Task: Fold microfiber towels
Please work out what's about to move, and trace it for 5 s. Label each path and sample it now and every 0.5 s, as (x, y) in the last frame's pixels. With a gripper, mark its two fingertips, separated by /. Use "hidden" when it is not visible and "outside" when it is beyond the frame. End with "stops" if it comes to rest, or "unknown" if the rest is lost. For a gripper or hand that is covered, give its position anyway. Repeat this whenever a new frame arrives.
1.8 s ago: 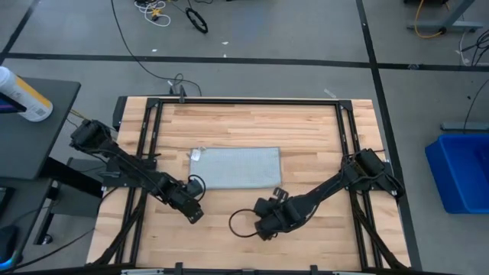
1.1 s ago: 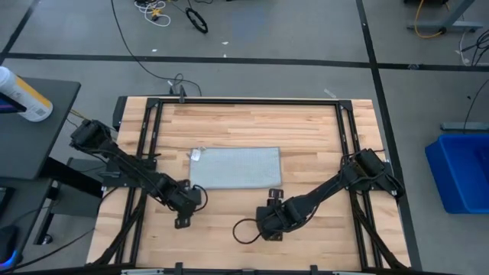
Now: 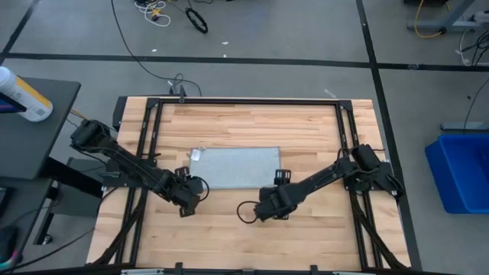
robot's left gripper: (194, 187)/(195, 199) (194, 185)/(195, 197) (193, 185)/(194, 197) (194, 186)/(195, 198) (194, 186)/(195, 198) (194, 186)/(195, 197) (195, 186)/(196, 194) (195, 190)/(195, 190) (195, 183)/(195, 183) (195, 181)/(195, 181) (193, 179)/(193, 179)
robot's right gripper: (279, 197)/(280, 184) (279, 195)/(280, 183) (274, 192)/(275, 180) (272, 194)/(274, 181) (273, 194)/(274, 182) (274, 190)/(275, 181) (276, 184)/(276, 183) (276, 183)/(276, 183) (278, 182)/(278, 182) (282, 180)/(282, 180) (284, 172)/(284, 172)

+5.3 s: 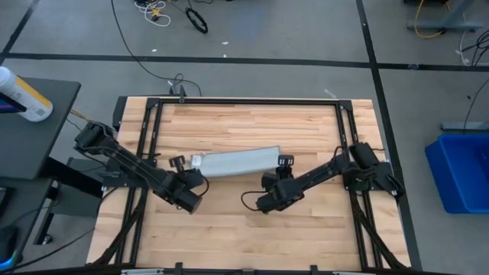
robot's left gripper: (191, 176)/(191, 176) (192, 180)/(192, 180) (192, 182)/(192, 182) (192, 172)/(192, 172) (186, 165)/(186, 165) (187, 159)/(187, 159) (187, 150)/(187, 150) (187, 155)/(187, 155) (187, 153)/(187, 153) stops
robot's right gripper: (281, 166)/(281, 166) (281, 171)/(281, 171) (273, 172)/(273, 172) (267, 166)/(267, 166) (267, 161)/(267, 161) (265, 156)/(265, 156) (270, 160)/(270, 160) (269, 157)/(269, 157) (269, 152)/(269, 152) (267, 150)/(267, 150) (262, 149)/(262, 149)

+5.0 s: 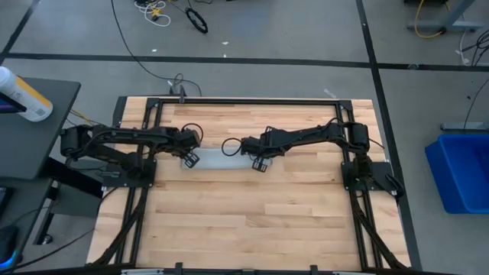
robot's left gripper: (186, 150)/(186, 150) (186, 152)/(186, 152) (187, 150)/(187, 150) (188, 146)/(188, 146) (189, 145)/(189, 145) (188, 142)/(188, 142) (187, 139)/(190, 141) (183, 133)/(190, 139) (185, 133)/(193, 139) (195, 129)/(202, 135) (200, 131)/(206, 138)
robot's right gripper: (262, 149)/(262, 149) (268, 153)/(268, 153) (268, 153)/(268, 153) (268, 151)/(268, 151) (268, 147)/(268, 147) (268, 147)/(268, 147) (267, 149)/(269, 144) (266, 151)/(270, 142) (262, 154)/(266, 145) stops

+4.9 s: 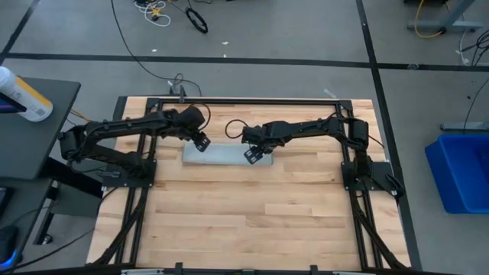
robot's left gripper: (199, 131)/(205, 138) (200, 133)/(206, 140) (200, 133)/(205, 140) (194, 139)/(199, 146) (178, 144)/(183, 151) (176, 150)/(181, 155) (177, 157)/(182, 162) (173, 154)/(176, 156) (178, 153)/(178, 154) stops
robot's right gripper: (257, 154)/(265, 148) (261, 151)/(270, 145) (268, 156)/(277, 150) (267, 159)/(277, 155) (268, 159)/(278, 155) (268, 160)/(278, 155) (269, 159)/(278, 155) (269, 160)/(277, 156) (270, 160)/(278, 156) (268, 161)/(277, 156) (271, 166)/(280, 162)

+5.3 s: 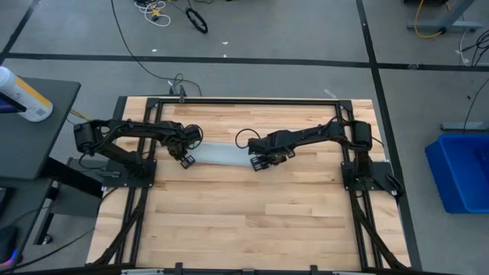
light blue microfiber towel: (228, 154) (228, 154) (227, 153) (226, 153) (222, 153) (216, 150) (211, 151) (209, 151) stops
robot's right gripper: (266, 166)/(275, 163) (265, 163)/(272, 161) (265, 163)/(265, 163) (260, 159)/(260, 159) (254, 158)/(254, 158) (241, 140)/(241, 140) (229, 144)/(229, 144) (213, 144)/(213, 144) stops

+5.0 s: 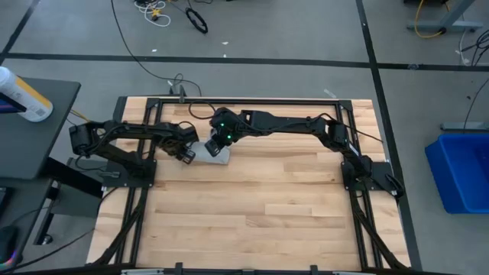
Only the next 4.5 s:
robot's left gripper: (174, 151)/(180, 155) (168, 150)/(174, 154) (161, 140)/(168, 142) (156, 122)/(163, 123) (154, 115)/(162, 116) (156, 114)/(164, 115) stops
robot's right gripper: (210, 145)/(210, 145) (210, 144)/(210, 144) (208, 144)/(209, 144) (203, 146)/(204, 146) (201, 145)/(201, 145) (198, 140)/(198, 140) (196, 146)/(196, 146) (197, 146)/(197, 146) (194, 144)/(195, 143) (191, 145)/(195, 141)

